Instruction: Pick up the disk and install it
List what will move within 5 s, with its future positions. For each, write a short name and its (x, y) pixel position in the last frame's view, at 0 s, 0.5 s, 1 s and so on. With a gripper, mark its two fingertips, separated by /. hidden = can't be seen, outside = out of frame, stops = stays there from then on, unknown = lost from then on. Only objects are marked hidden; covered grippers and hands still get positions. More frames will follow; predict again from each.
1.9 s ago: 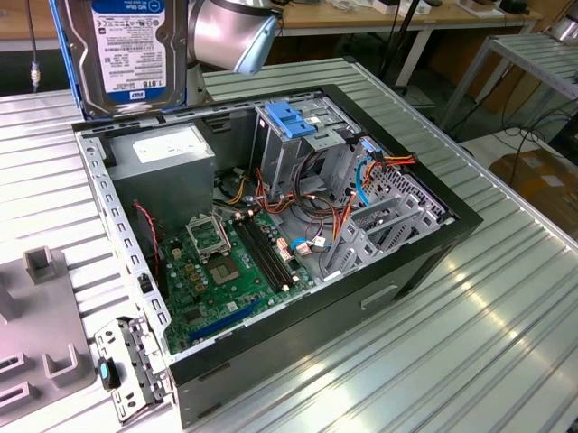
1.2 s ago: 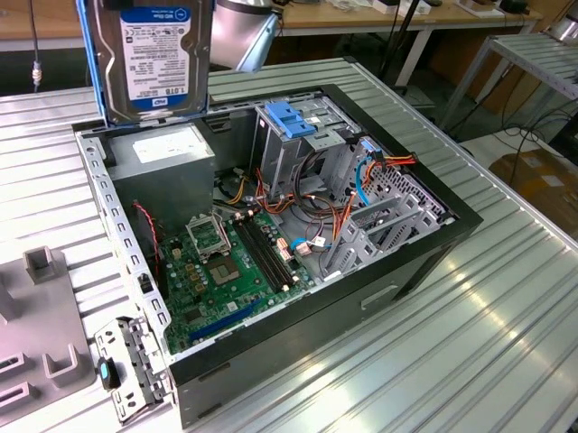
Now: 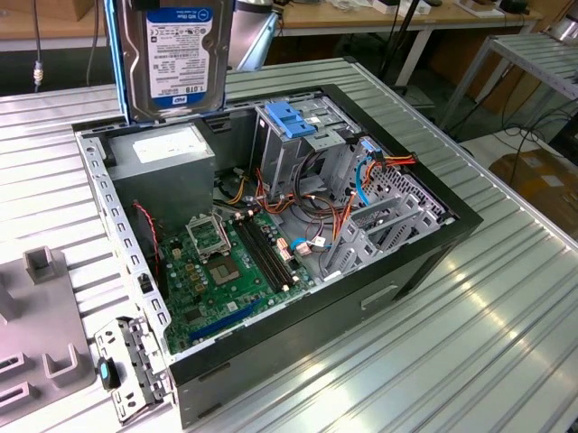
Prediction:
hard disk in blue caddy: (174, 56) (186, 55) (198, 56) (210, 58) (212, 58) (213, 59) (214, 59) (215, 61) (217, 65) (220, 68) (224, 71)
gripper: outside/(146, 10) outside/(161, 10) outside/(177, 11) (177, 1)/(189, 16) (180, 3)/(192, 18) (181, 3)/(192, 18) (181, 3)/(193, 18) (182, 4)/(194, 19) (185, 7)/(197, 23) (188, 11)/(200, 27) (192, 16)/(205, 32)

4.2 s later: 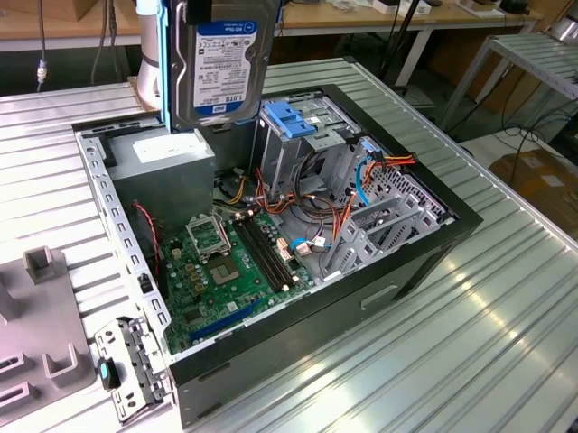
hard disk in blue caddy: (218, 66) (222, 69) (225, 72) (229, 75) (233, 78) (235, 80) (235, 81) (235, 81) (236, 82) (237, 84) (239, 86)
gripper: (186, 9)/(198, 25) (190, 13)/(202, 29) (194, 18)/(207, 34) (198, 23)/(211, 40) (201, 26)/(214, 43) (201, 26)/(214, 44) (200, 27)/(214, 44) (199, 27)/(212, 45) (200, 29)/(214, 47) (203, 32)/(216, 50) (204, 34)/(218, 52)

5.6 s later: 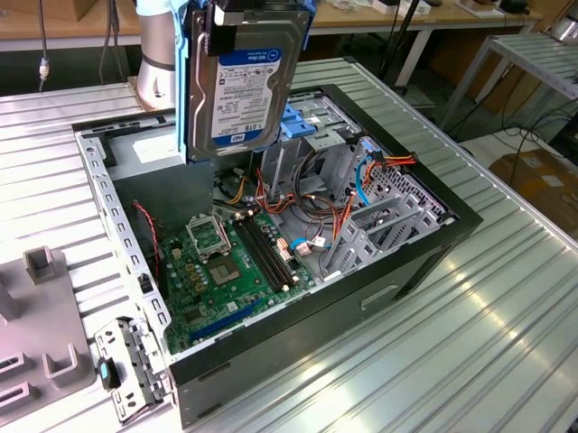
hard disk in blue caddy: (241, 88) (245, 92) (251, 99) (259, 106) (262, 111) (264, 113) (267, 115) (269, 117) (270, 118) stops
gripper: (206, 36)/(220, 54) (210, 40)/(225, 59) (217, 48)/(232, 68) (223, 56)/(239, 76) (226, 59)/(243, 80) (229, 62)/(245, 82) (232, 64)/(248, 85) stops

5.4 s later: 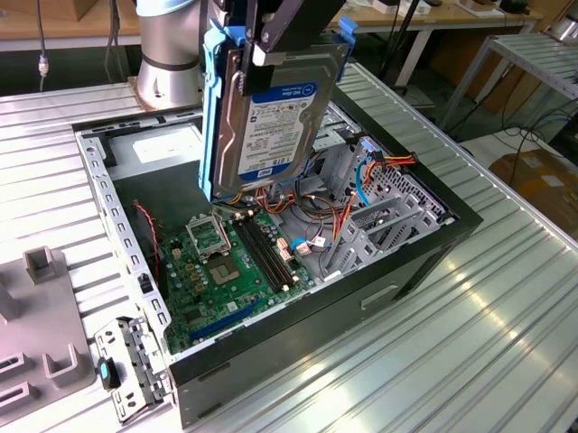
hard disk in blue caddy: (274, 123) (295, 121) (315, 121) (325, 126) (336, 131) (348, 134) (364, 134) (377, 136) (386, 139) (392, 141) (398, 144)
gripper: (244, 71)/(262, 93) (274, 71)/(291, 92) (286, 72)/(304, 92) (292, 77)/(310, 97) (304, 89)/(323, 110) (327, 90)/(346, 110) (349, 90)/(368, 109) (364, 92)/(384, 110) (376, 97)/(396, 115) (386, 101)/(405, 119) (395, 103)/(414, 120)

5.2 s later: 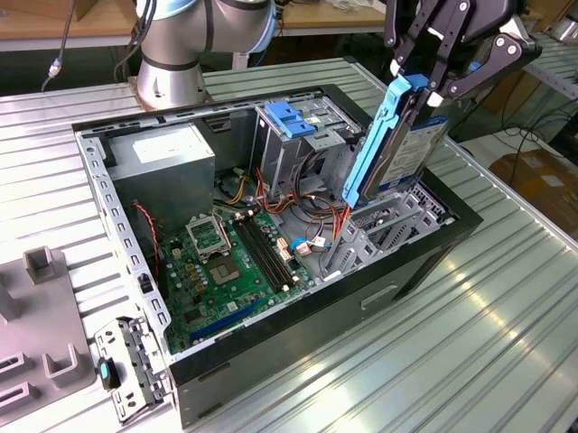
hard disk in blue caddy: (400, 144) (408, 146) (410, 149) (409, 153) (408, 156) (407, 159) stops
gripper: (399, 104)/(418, 121) (410, 104)/(428, 120) (412, 109)/(430, 125) (411, 116)/(429, 132) (408, 125)/(426, 141) (407, 128)/(425, 144) stops

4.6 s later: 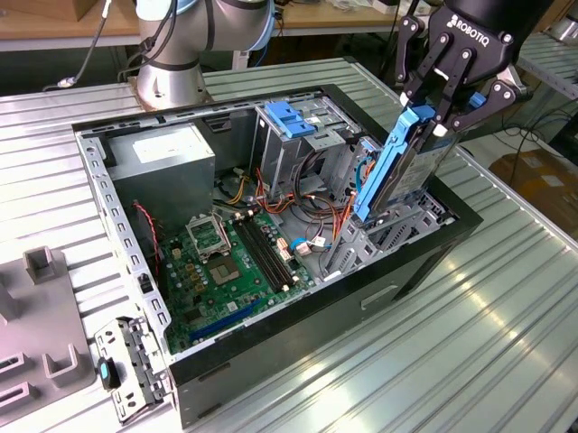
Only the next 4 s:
gripper: (406, 129)/(423, 146) (406, 130)/(423, 146) (405, 128)/(422, 145) (404, 129)/(421, 145) (407, 133)/(424, 150) (406, 136)/(423, 152) (405, 138)/(421, 155) stops

